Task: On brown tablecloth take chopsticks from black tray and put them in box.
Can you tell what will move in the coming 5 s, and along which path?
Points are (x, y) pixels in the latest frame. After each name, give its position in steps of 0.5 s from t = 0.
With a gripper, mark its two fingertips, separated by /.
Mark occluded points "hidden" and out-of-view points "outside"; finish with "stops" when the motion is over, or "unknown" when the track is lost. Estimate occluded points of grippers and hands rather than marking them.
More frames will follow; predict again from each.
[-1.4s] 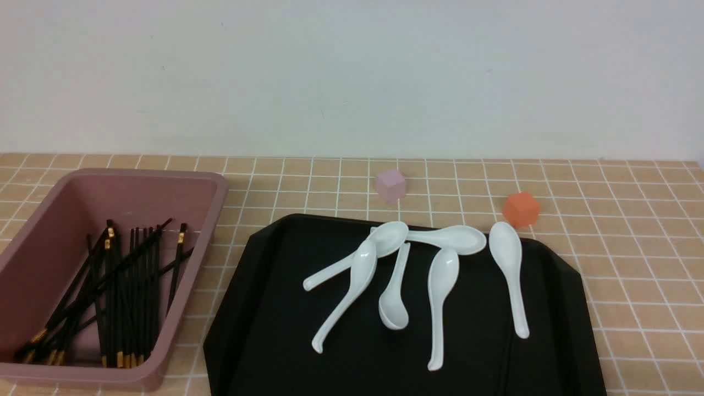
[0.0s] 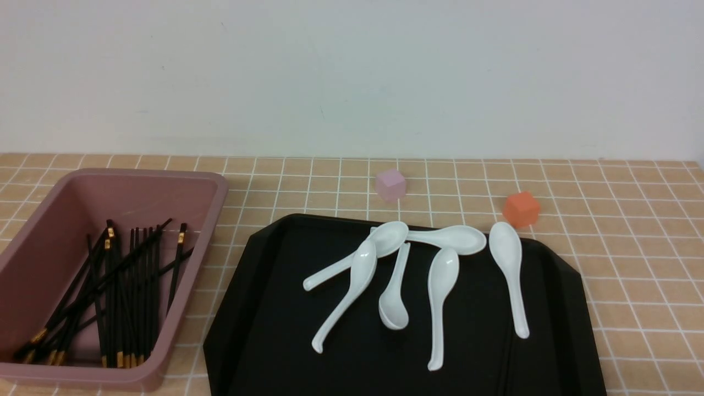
black chopstick with gold band: (509, 328) (509, 328) (509, 328) (509, 328) (509, 328) hidden hidden hidden (532, 310) (282, 184) (116, 189)
white plastic spoon: (509, 273) (509, 273) (509, 273) (509, 273) (509, 273) (509, 273) (500, 272) (494, 272) (485, 271) stops
robot's right gripper: outside outside outside outside (499, 368)/(532, 378) (483, 374)/(516, 385) (500, 383)/(514, 386) (507, 391)/(521, 392) (551, 375)/(566, 374) (284, 204)/(296, 206) (92, 243)/(105, 241)

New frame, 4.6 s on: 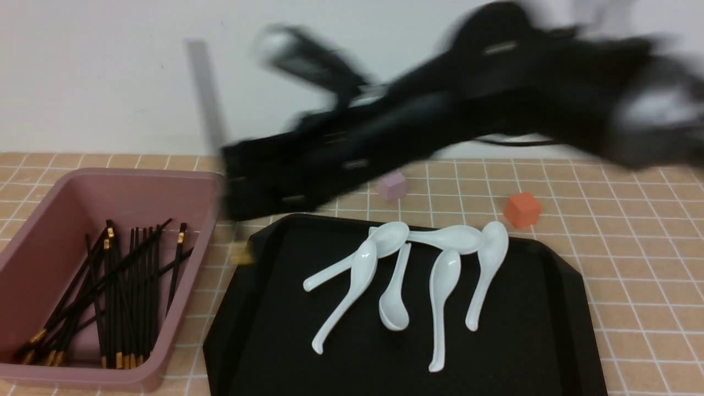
black chopstick with gold band: (220, 153) (90, 198) (107, 252) (121, 295) stops
robot's right gripper: (215, 207)/(228, 209) (96, 250)/(112, 248) (122, 261)/(142, 253) (418, 74)/(418, 74) (649, 154)/(650, 153) (627, 308)/(628, 307) (620, 338)/(622, 336) (667, 382)/(670, 380) outside outside outside

